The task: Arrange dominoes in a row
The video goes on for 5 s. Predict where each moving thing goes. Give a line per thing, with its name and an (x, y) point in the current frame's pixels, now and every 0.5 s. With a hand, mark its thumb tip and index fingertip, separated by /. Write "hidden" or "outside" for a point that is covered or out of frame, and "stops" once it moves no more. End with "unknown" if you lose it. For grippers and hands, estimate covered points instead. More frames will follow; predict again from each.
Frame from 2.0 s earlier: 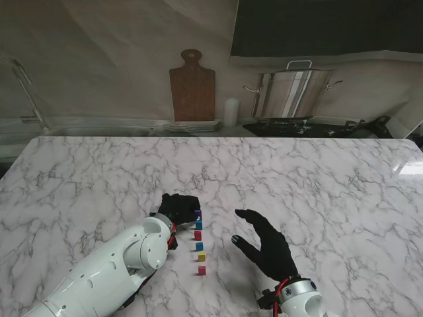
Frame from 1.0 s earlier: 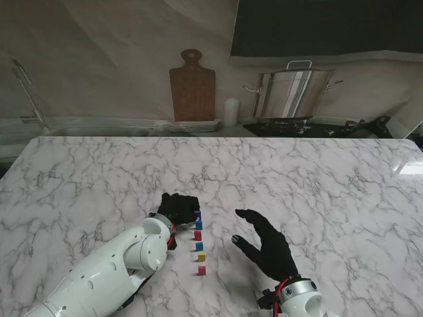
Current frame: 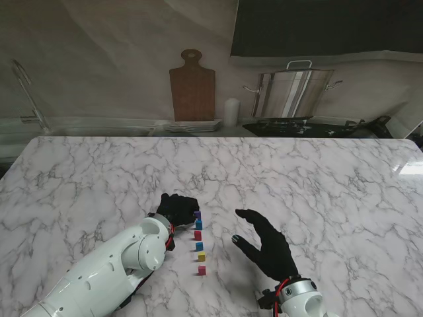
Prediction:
left hand: (196, 219)/(198, 211) (196, 219)/(198, 211) (196, 219)/(198, 211) (195, 219)/(197, 211) (193, 220)/(196, 212) (185, 219)/(188, 211) (174, 221)/(171, 207) (169, 235)/(163, 208) (171, 247)/(161, 214) (169, 252)/(158, 219) (168, 251)/(157, 218)
right hand: (233, 237)/(235, 211) (233, 237)/(235, 211) (233, 237)/(235, 211) (233, 237)/(235, 211) (233, 237)/(235, 211) (232, 238)/(235, 211) (230, 239)/(233, 212) (228, 241)/(230, 213) (224, 245)/(226, 214) stops

